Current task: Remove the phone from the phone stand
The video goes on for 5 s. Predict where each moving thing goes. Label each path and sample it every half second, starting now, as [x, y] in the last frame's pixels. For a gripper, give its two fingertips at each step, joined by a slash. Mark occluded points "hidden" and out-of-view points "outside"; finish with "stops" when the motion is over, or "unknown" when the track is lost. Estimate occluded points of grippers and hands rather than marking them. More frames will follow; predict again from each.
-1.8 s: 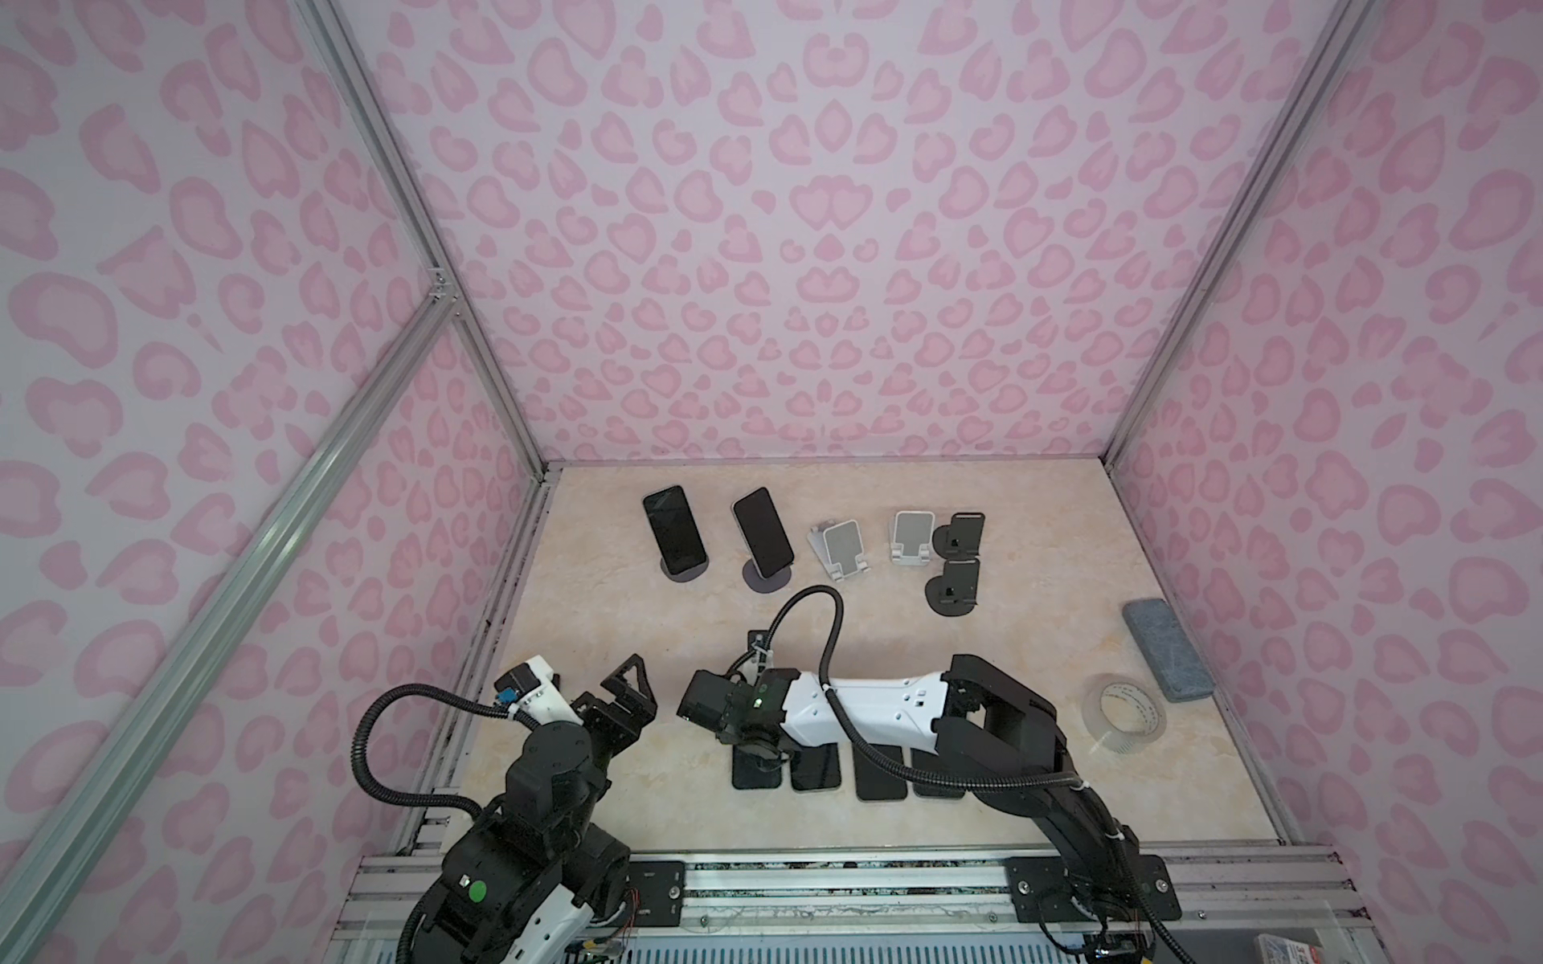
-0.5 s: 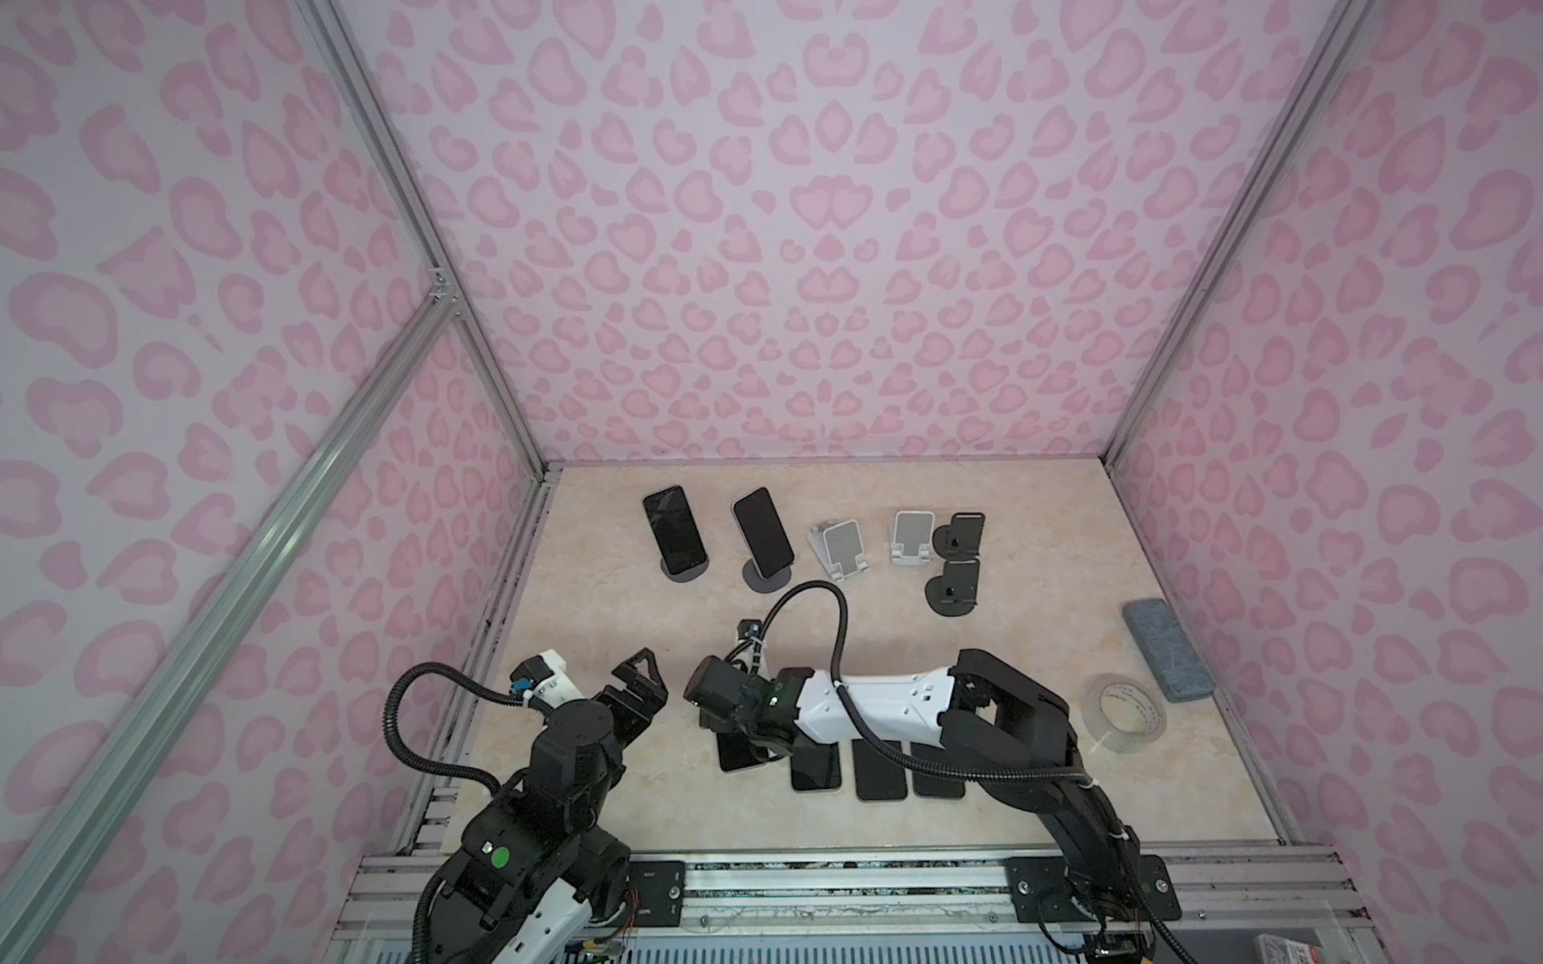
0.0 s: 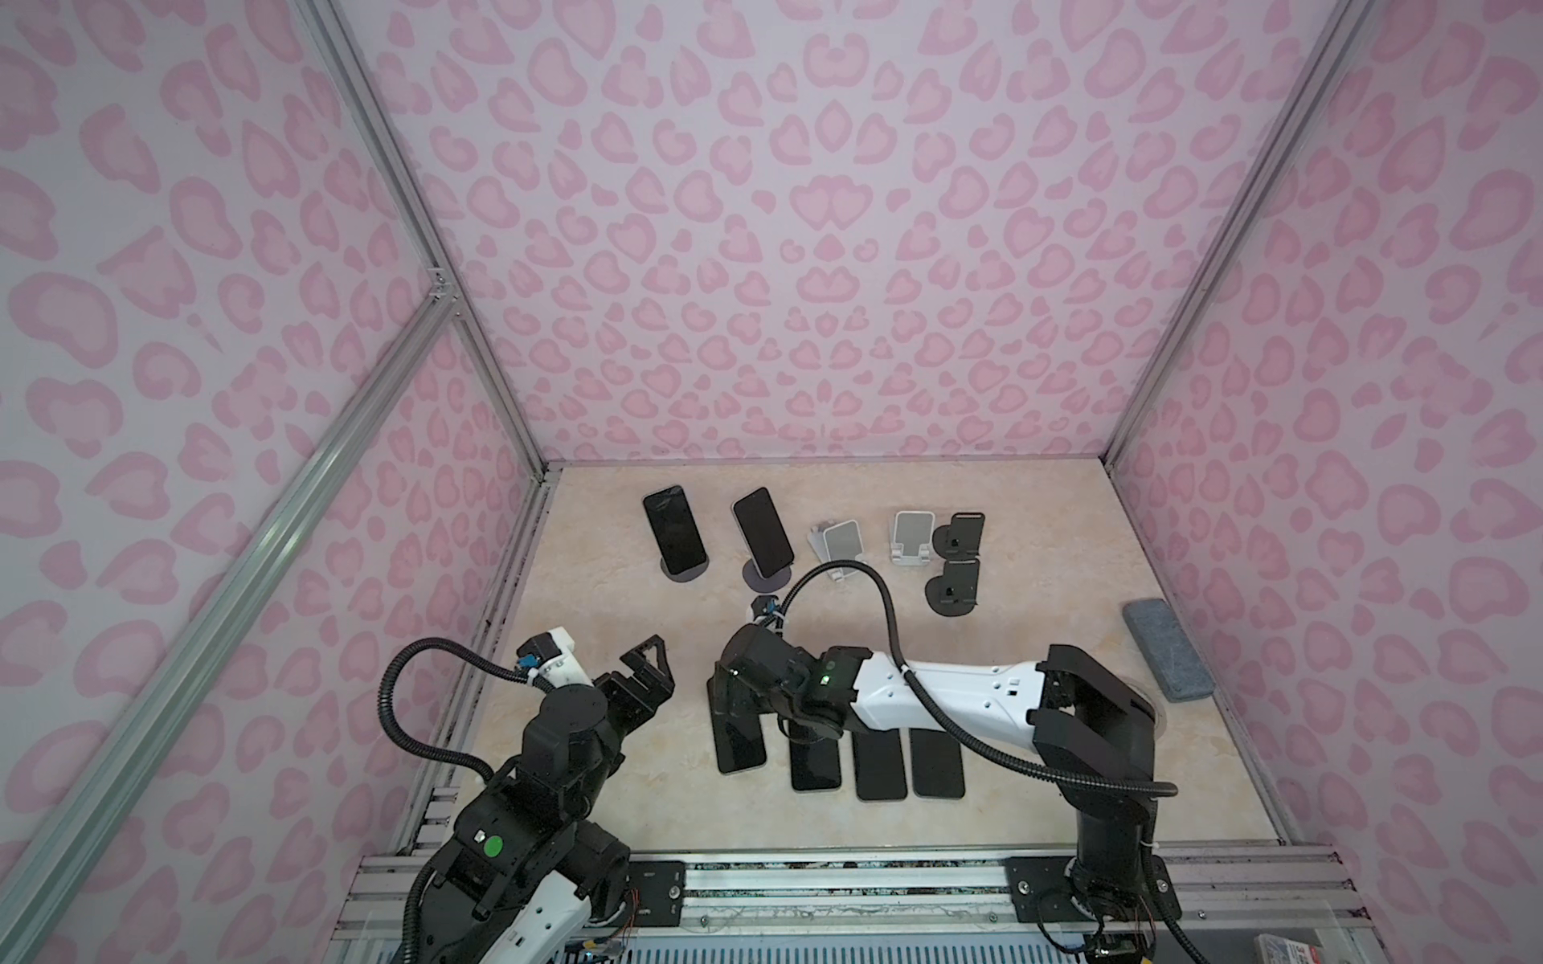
robot's left gripper: [613, 675]/[660, 639] [664, 667]/[713, 638] [703, 638]/[752, 615] [714, 635]/[764, 614] [713, 632]/[764, 613] [709, 634]/[759, 614] [696, 644]/[745, 623] [650, 677]/[696, 646] [612, 685]/[663, 649] stops
robot's right gripper: [714, 681]/[767, 677] [800, 529]/[853, 522] [810, 533]/[861, 517] [817, 532]/[852, 522] [838, 514]/[874, 509] [844, 508]/[878, 511] [823, 494]/[872, 495] [787, 520]/[835, 498] [749, 510]/[789, 478] [732, 507]/[772, 477] [729, 516]/[770, 488]

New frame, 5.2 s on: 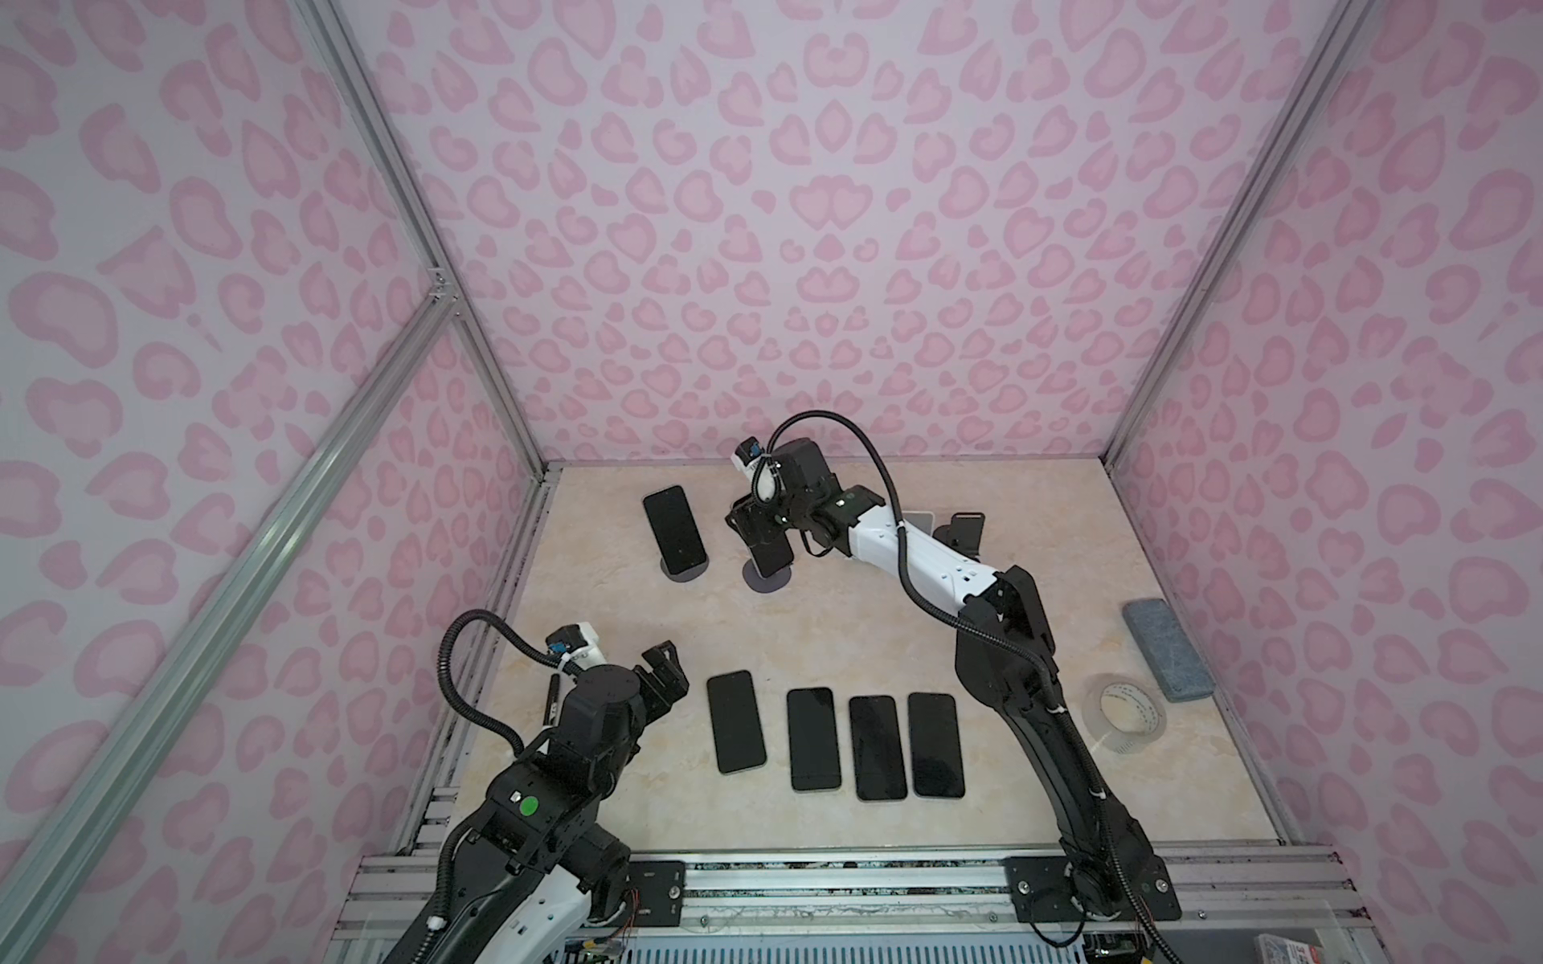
black phone: [764, 530] [769, 530] [769, 518] [838, 554] [875, 584] [867, 574] [865, 596] [874, 627] [876, 641] stops
robot's left gripper: [618, 679]/[671, 645] [616, 677]/[669, 645] [616, 665]/[670, 636] [641, 670]/[693, 646] [719, 664]/[766, 648] [705, 654]/[753, 644] [695, 660]/[742, 648] [697, 675]/[741, 659] [697, 681]/[739, 659] [696, 688]/[737, 661] [698, 694]/[736, 662]
robot's right gripper: [726, 521]/[761, 496] [737, 519]/[769, 499] [737, 501]/[773, 481] [817, 536]/[859, 523] [850, 560]/[894, 551] [849, 545]/[893, 544] [843, 551]/[886, 553] [854, 604]/[896, 604] [855, 615]/[895, 617] stops

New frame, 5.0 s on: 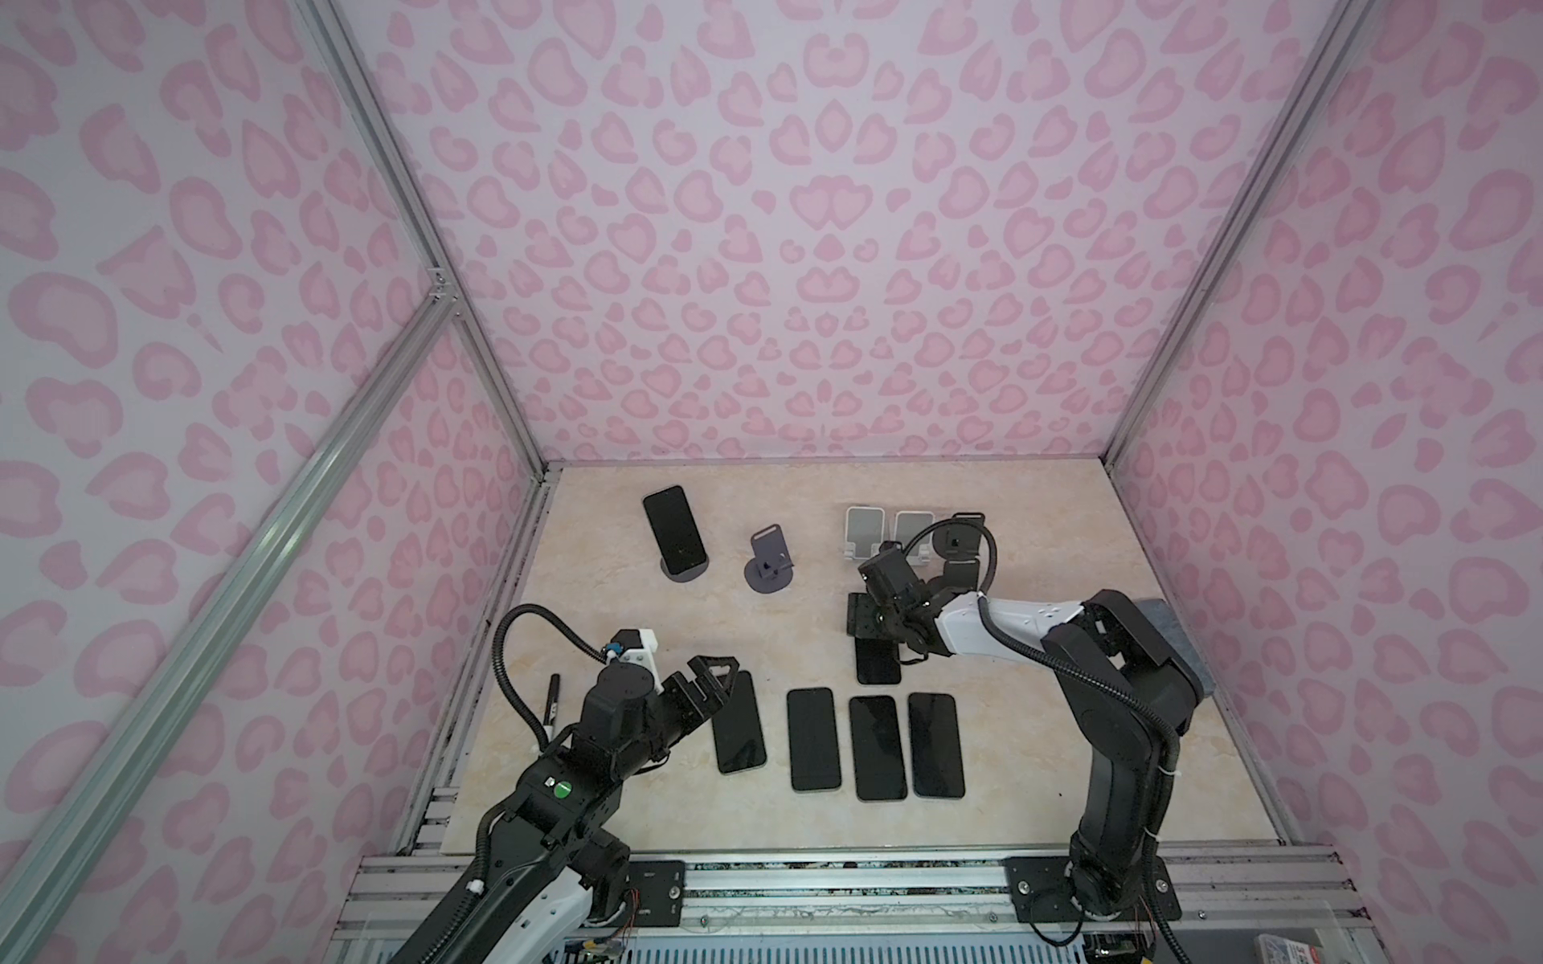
grey round-base phone stand: [767, 562] [767, 562] [767, 562] [767, 562] [767, 562] [771, 558] [804, 533] stops
robot's left gripper: [698, 694]/[736, 662] [699, 695]/[736, 663] [689, 692]/[725, 661] [671, 703]/[709, 669] [646, 706]/[686, 667] [644, 702]/[686, 662] [644, 694]/[687, 655] [643, 693]/[684, 654] [655, 690]/[696, 655] [652, 699]/[688, 660] [649, 651]/[698, 623]
robot's right gripper: [850, 614]/[892, 616] [852, 605]/[896, 608] [814, 586]/[864, 576] [754, 577]/[803, 549] [737, 544]/[782, 519] [756, 553]/[782, 541] [788, 521]/[818, 518] [794, 518]/[829, 519] [800, 506]/[844, 503] [825, 592]/[873, 580] [832, 589]/[883, 577]

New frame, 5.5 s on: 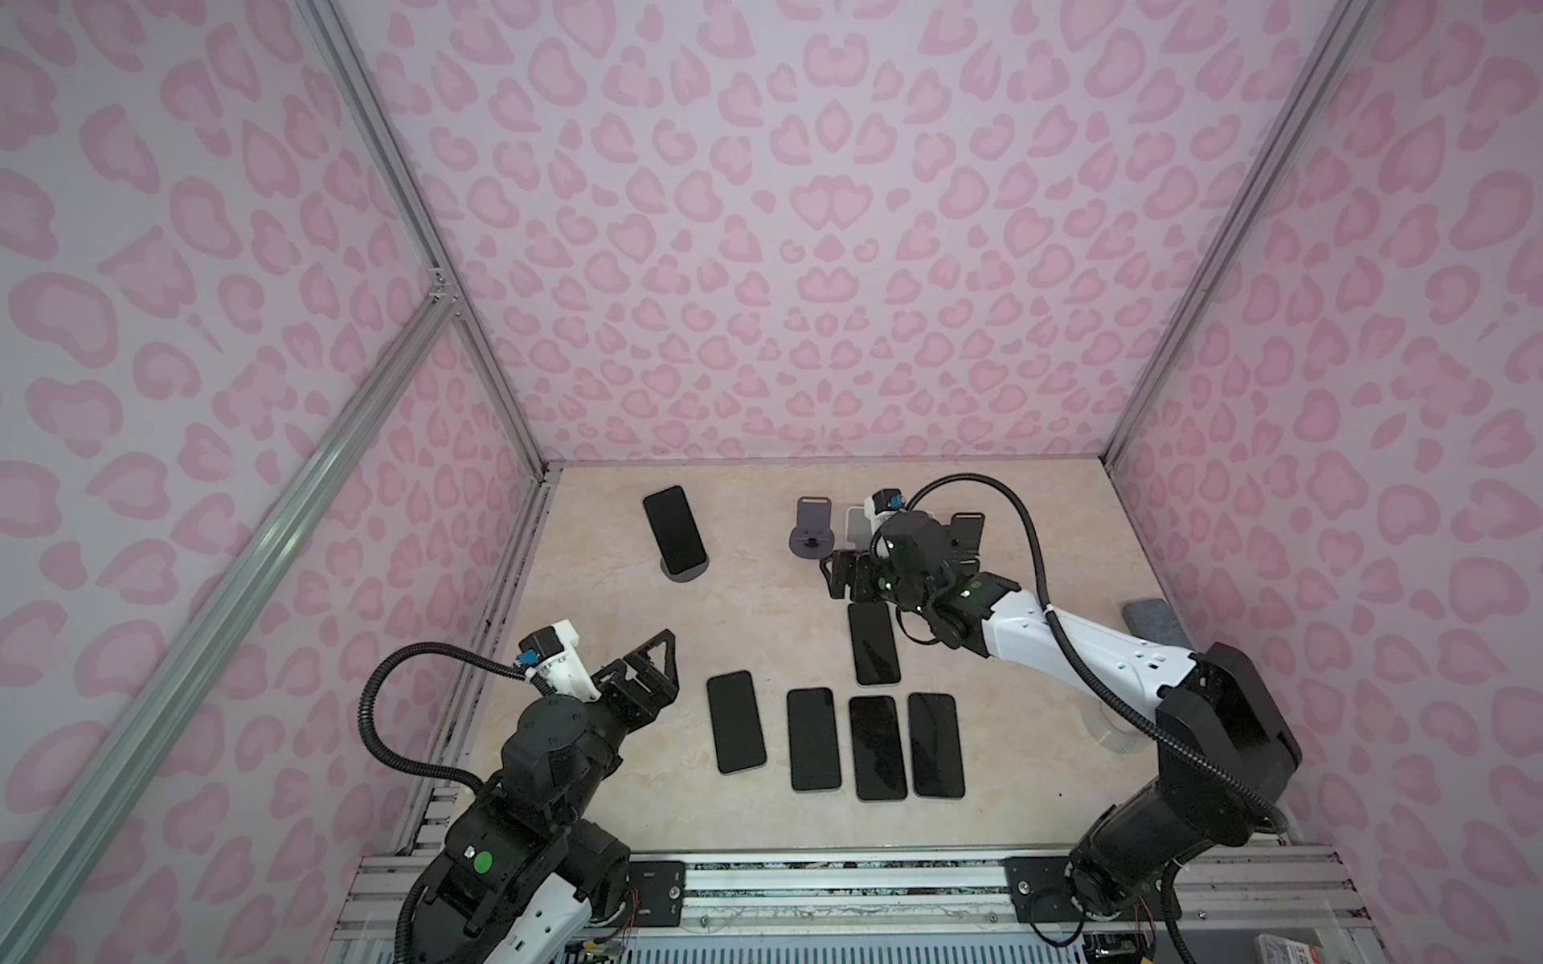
robot's left gripper: [624, 661]/[670, 633] [618, 671]/[669, 642] [649, 675]/[702, 658] [636, 686]/[687, 660] [624, 658]/[673, 626] [606, 643]/[642, 601] [592, 651]/[630, 607] [594, 650]/[633, 608] [595, 650]/[635, 609] stops
robot's right gripper: [820, 564]/[872, 560] [784, 565]/[830, 554] [746, 573]/[792, 553] [709, 558]/[757, 533] [684, 552]/[731, 527] [685, 541]/[733, 518] [670, 541]/[715, 517] [658, 543]/[700, 517] stops

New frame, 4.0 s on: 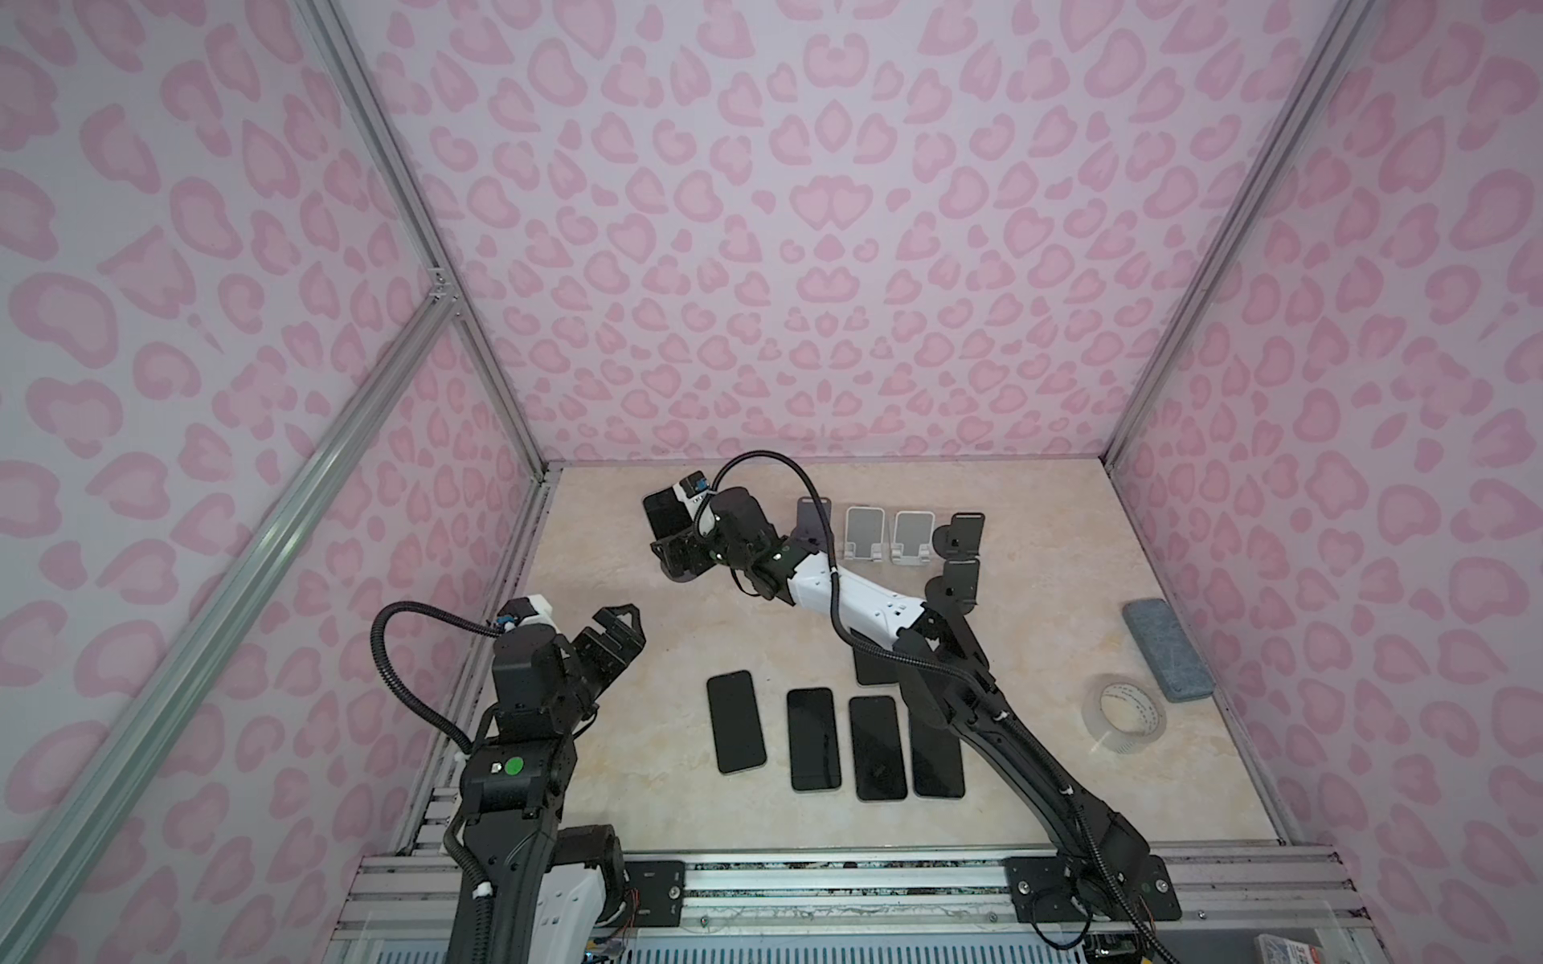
robot's left gripper: [595, 650]/[635, 609] [598, 656]/[638, 615] [600, 659]/[640, 619] [599, 658]/[640, 619] [599, 658]/[640, 619] [598, 657]/[640, 618] [593, 651]/[637, 612] [578, 628]/[627, 590] [594, 603]/[649, 570] [618, 535]/[679, 514] [637, 523]/[697, 514]
robot's right gripper: [652, 545]/[695, 520] [651, 540]/[696, 518] [647, 547]/[693, 526] [660, 544]/[696, 530] [657, 549]/[689, 535] [659, 541]/[691, 526] [660, 549]/[699, 531] [690, 548]/[733, 524] [769, 568]/[816, 544] [848, 583]/[892, 575] [867, 605]/[913, 595]

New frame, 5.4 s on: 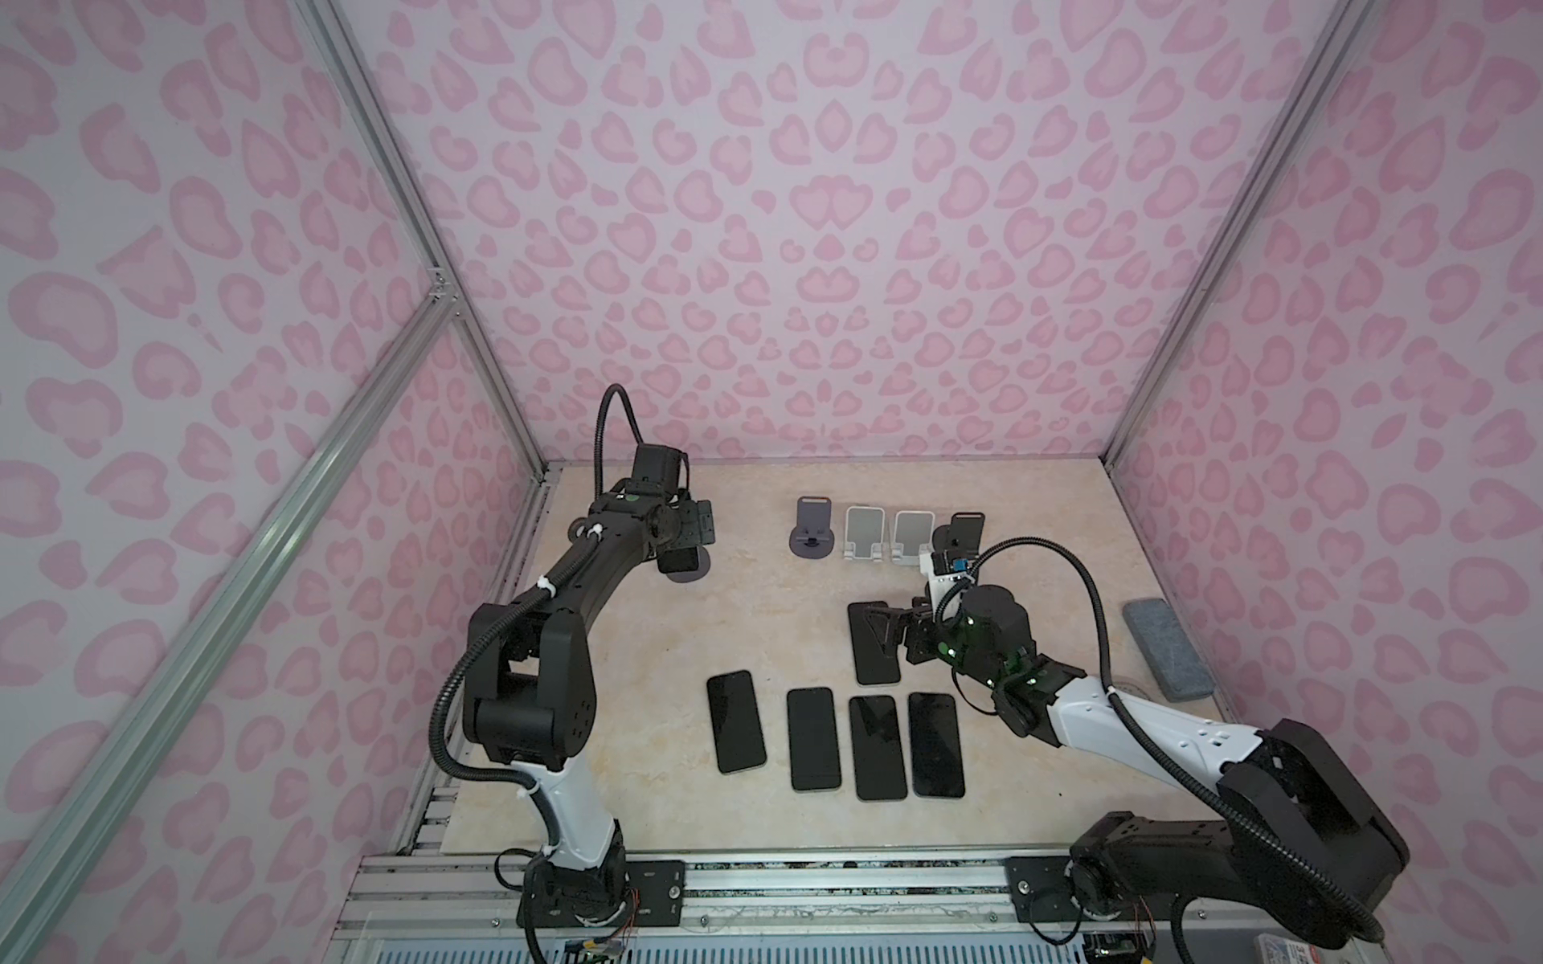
black phone: [673, 530] [673, 530] [673, 530] [673, 530] [673, 530] [684, 522] [727, 555] [762, 590] [774, 611] [772, 630] [776, 631]
robot's left gripper: [647, 532]/[704, 525] [644, 533]/[699, 525] [650, 530]/[700, 522] [653, 529]/[696, 523] [652, 525]/[695, 519] [655, 504]/[701, 499] [706, 545]/[754, 545] [747, 574]/[792, 579] [760, 601]/[802, 609] [756, 622]/[798, 629] [761, 626]/[803, 631]

